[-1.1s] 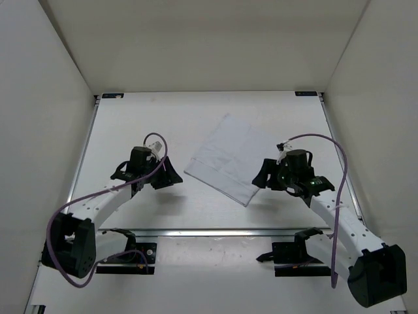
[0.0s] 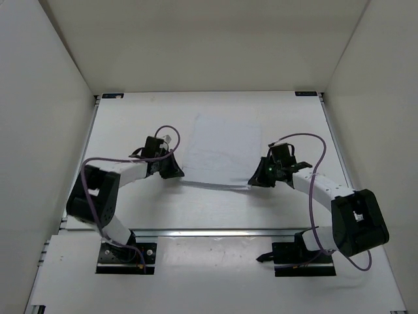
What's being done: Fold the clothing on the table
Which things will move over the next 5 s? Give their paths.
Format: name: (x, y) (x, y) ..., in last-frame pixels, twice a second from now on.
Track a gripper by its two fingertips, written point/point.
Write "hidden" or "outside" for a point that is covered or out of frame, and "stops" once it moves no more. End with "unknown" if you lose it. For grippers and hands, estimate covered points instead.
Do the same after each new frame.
white cloth: (222, 152) (221, 155) (221, 157) (221, 158) (220, 156) (214, 151) (210, 157) (209, 161) (209, 163) (206, 165) (213, 165)
left gripper: (183, 176)/(184, 175) (182, 170)/(185, 167) (182, 161)/(186, 157) (182, 162)/(188, 157) (185, 171)/(191, 167) (192, 170)/(194, 169) (191, 173)/(192, 171) (190, 174)/(192, 173) (189, 175)/(191, 174) stops
right gripper: (248, 183)/(250, 184) (248, 176)/(252, 179) (248, 168)/(254, 173) (250, 174)/(257, 181) (250, 162)/(256, 170) (244, 139)/(245, 140) (220, 155)/(221, 155) (209, 158)/(211, 159) (203, 162)/(205, 162) (188, 178)/(190, 179) (222, 175)/(223, 176)

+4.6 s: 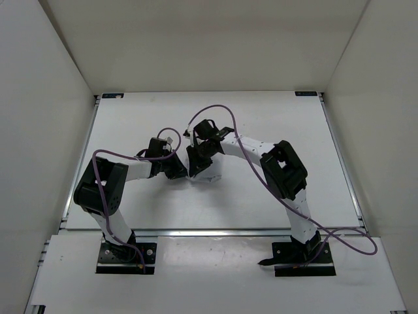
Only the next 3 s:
white cloth: (206, 165) (215, 165) (220, 166) (216, 168) (212, 170) stops
right gripper: (189, 177)/(191, 177) (230, 174)/(232, 175) (247, 174)/(248, 175) (224, 176)/(226, 176) (202, 178)/(204, 178) (186, 178)/(191, 177) (186, 173)/(199, 170)

